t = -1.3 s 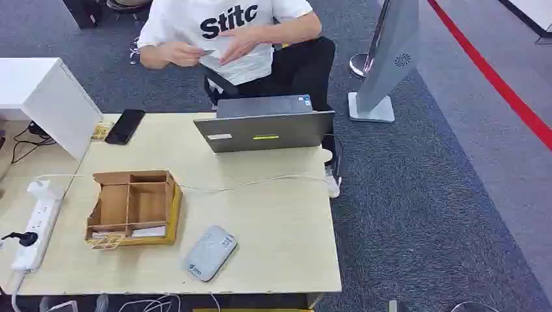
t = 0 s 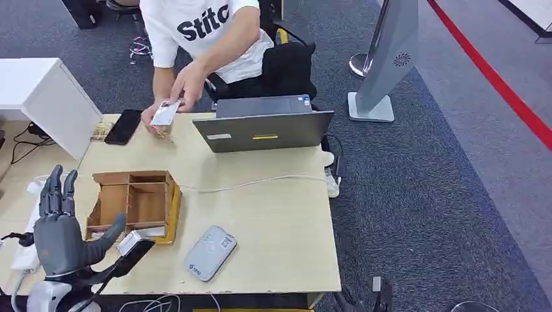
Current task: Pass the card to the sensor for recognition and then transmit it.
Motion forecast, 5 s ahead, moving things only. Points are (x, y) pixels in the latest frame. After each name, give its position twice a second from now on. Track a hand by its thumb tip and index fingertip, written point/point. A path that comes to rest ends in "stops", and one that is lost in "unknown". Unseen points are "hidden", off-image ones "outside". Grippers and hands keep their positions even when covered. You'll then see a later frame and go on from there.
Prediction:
white card: (165, 113) (122, 169) (100, 168) (111, 178) (163, 206) (180, 224) (190, 232) (189, 230) (119, 171) (143, 154) (166, 137)
thin golden bookmark: (162, 131) (158, 129) (158, 129) (154, 124) hidden (112, 237) (118, 236) (121, 236) (121, 236) hidden hidden
left robot hand: (122, 215)/(74, 172) (110, 193)/(90, 143) (96, 174)/(91, 157) (110, 179)/(107, 174) (167, 205)/(165, 198) (188, 221)/(187, 212) (197, 232)/(197, 223) (197, 229)/(197, 221) (122, 172)/(119, 164) (137, 191)/(133, 166) (152, 209)/(147, 169)
human hand on the left: (162, 120)/(161, 133) (155, 120)/(149, 127) (155, 122)/(151, 127) (148, 117)/(146, 125) (133, 192)/(126, 201) (125, 220)/(120, 236) (154, 152)/(151, 163) (173, 116)/(171, 123) (161, 122)/(170, 128) (164, 125)/(167, 131) (167, 129)/(163, 135)
human hand on the right: (172, 101)/(179, 109) (135, 158)/(142, 165) (108, 159)/(110, 170) (216, 78)/(215, 88) (339, 61)/(344, 67) (350, 51)/(355, 53) (346, 58)/(352, 61) (325, 64)/(329, 74) outside outside outside

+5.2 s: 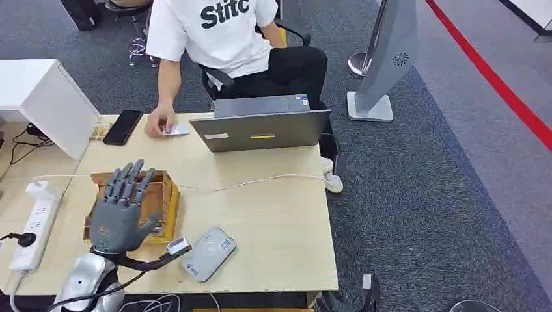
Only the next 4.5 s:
thin golden bookmark: hidden (121, 236) (121, 236) (121, 236) (121, 236) (121, 236) (121, 236) (123, 234) (126, 216) (105, 176)
left robot hand: (158, 216)/(153, 170) (174, 235)/(174, 186) (177, 247)/(178, 196) (160, 254)/(163, 203) (145, 257)/(146, 206) (139, 255)/(137, 205) (137, 252)/(134, 210) (138, 243)/(136, 221) (129, 218)/(125, 211) (113, 175)/(112, 169)
human hand on the left: (168, 130)/(162, 136) (169, 133)/(165, 139) (170, 134)/(167, 140) (170, 134)/(167, 140) (170, 134)/(167, 139) (170, 134)/(168, 139) (170, 134)/(168, 139) (170, 134)/(168, 139) (167, 131)/(159, 135) (154, 121)/(121, 122)

